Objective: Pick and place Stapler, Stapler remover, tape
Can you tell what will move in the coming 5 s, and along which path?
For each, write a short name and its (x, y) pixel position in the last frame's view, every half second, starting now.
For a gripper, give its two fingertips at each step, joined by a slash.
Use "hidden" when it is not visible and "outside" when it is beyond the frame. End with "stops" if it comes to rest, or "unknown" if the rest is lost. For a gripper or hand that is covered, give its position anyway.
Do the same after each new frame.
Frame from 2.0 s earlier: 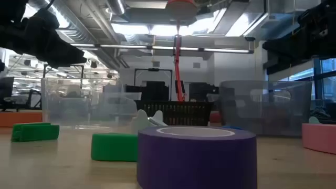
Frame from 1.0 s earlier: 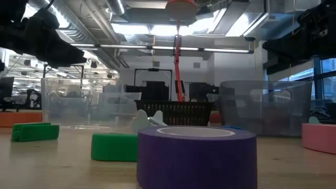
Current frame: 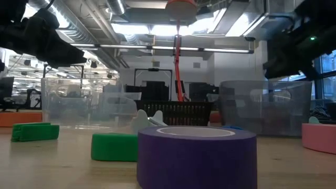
red tape roll: hidden hidden hidden hidden (242, 86) (237, 69) (231, 98) (231, 108) (232, 115) (233, 122) (233, 122)
robot's left gripper: (87, 61)/(85, 56) (87, 61)/(85, 56) (87, 61)/(85, 56) (87, 61)/(85, 56) (87, 61)/(85, 56) (87, 61)/(85, 56) (87, 61)/(85, 56) (87, 61)/(85, 56) (87, 61)/(85, 56) (88, 55)/(88, 49) (89, 54)/(88, 48)
robot's right gripper: (265, 78)/(267, 79) (277, 94)/(280, 94) (270, 100)/(285, 100) (259, 114)/(273, 116) (245, 95)/(250, 96) (237, 62)/(240, 68) (226, 101)/(228, 104) (228, 109)/(229, 110) (226, 87)/(231, 91) (240, 91)/(240, 88) (241, 108)/(239, 107)

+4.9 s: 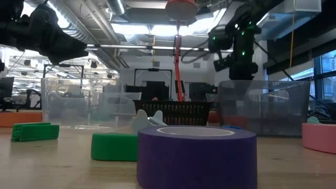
blue mini stapler: hidden hidden hidden (192, 67) (189, 97) (184, 98) hidden hidden hidden hidden hidden
robot's left gripper: (89, 54)/(88, 48) (89, 54)/(88, 48) (89, 53)/(88, 48) (89, 54)/(88, 48) (89, 54)/(88, 48) (89, 53)/(88, 48) (88, 54)/(88, 49) (83, 79)/(83, 77) (76, 83)/(80, 82) (64, 105)/(67, 105) (66, 114)/(69, 113)
robot's right gripper: (239, 102)/(238, 102) (241, 124)/(239, 124) (238, 102)/(238, 102) (195, 62)/(194, 63) (190, 105)/(190, 106) (183, 97)/(183, 102) (182, 88)/(183, 96) (199, 80)/(200, 84) (199, 77)/(201, 81) stops

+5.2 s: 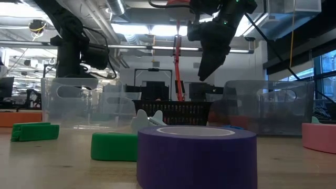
cream staple remover: (72, 116) (74, 101) (93, 60) (102, 97) (102, 117) stops
pink tape roll: (327, 138) (327, 138) (327, 138) (327, 138) (327, 138) (327, 138) (327, 138) (327, 138) (328, 138) (333, 138) (335, 138)
robot's left gripper: (65, 115)/(67, 115) (76, 96)/(77, 96) (100, 63)/(100, 62) (99, 95)/(99, 95) (103, 101)/(101, 98) (101, 60)/(99, 54) (82, 25)/(79, 14) (77, 28)/(70, 17) (79, 28)/(72, 19) stops
robot's right gripper: (199, 77)/(201, 81) (199, 77)/(201, 81) (198, 77)/(200, 81) (198, 77)/(201, 81) (198, 77)/(201, 81) (204, 78)/(205, 82) (232, 71)/(234, 72) (269, 57)/(265, 75) (286, 121)/(288, 122) (318, 126)/(322, 128) outside

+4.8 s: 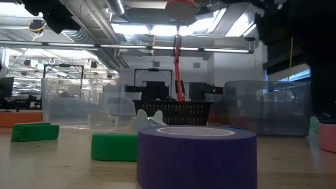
pink tape roll: (335, 138) (335, 138) hidden (310, 49) (265, 62) (237, 80) (243, 94) (248, 109) (247, 113) stops
robot's left gripper: (79, 29)/(73, 20) (79, 29)/(72, 19) (79, 29)/(72, 19) (79, 29)/(72, 19) (80, 29)/(73, 20) (76, 33)/(68, 24) (82, 30)/(76, 23) (83, 30)/(78, 23) (82, 29)/(76, 22) (71, 27)/(62, 15) (36, 71)/(29, 58)
robot's right gripper: (320, 111)/(323, 110) outside outside outside (245, 65)/(244, 64) (223, 74)/(223, 74) (246, 100)/(246, 101) (248, 117)/(248, 117) (233, 94)/(238, 98) (217, 14)/(213, 40) outside/(225, 29)

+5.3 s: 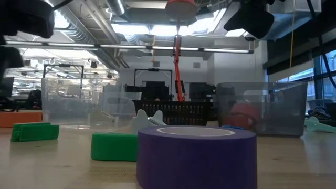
yellow mini stapler: hidden hidden hidden (12, 47) (55, 62) (109, 81) (163, 100) hidden hidden hidden hidden
robot's left gripper: outside outside outside outside (119, 20)/(119, 18) (158, 70)/(158, 68) (164, 102)/(165, 102) (163, 103)/(165, 101) (128, 44)/(129, 41) (91, 46)/(90, 41) (84, 41)/(79, 32)
robot's right gripper: outside/(225, 29) outside/(225, 29) outside/(224, 29) outside/(224, 29) (202, 26)/(206, 34) (195, 27)/(206, 31) (197, 31)/(207, 34) (198, 36)/(206, 39) (233, 61)/(242, 61) (241, 57)/(251, 59) (251, 69)/(259, 73)

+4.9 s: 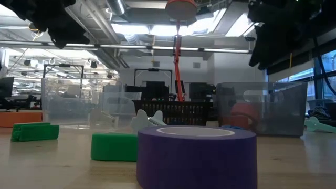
pink staple remover: hidden hidden hidden hidden hidden (19, 73) (92, 49) (108, 89) (117, 106) (113, 121) (113, 121)
grey translucent bin: (261, 109) (261, 109) (261, 109) (261, 109) (261, 109) (261, 109) (261, 109) (262, 109) (267, 109) stops
black slotted basket: (172, 114) (172, 114) (172, 114) (172, 114) (172, 114) (172, 114) (172, 114) (173, 114) (178, 114) stops
robot's left gripper: (89, 42)/(86, 35) (17, 69)/(0, 54) outside outside outside outside (93, 54)/(93, 54) (99, 95)/(99, 95) (107, 112)/(107, 112) (91, 88)/(89, 85) (47, 32)/(45, 23)
robot's right gripper: (250, 67)/(259, 71) (249, 65)/(257, 70) (246, 63)/(254, 69) (245, 62)/(252, 68) (245, 62)/(252, 68) (245, 62)/(252, 68) (242, 63)/(250, 68) (238, 61)/(245, 64) stops

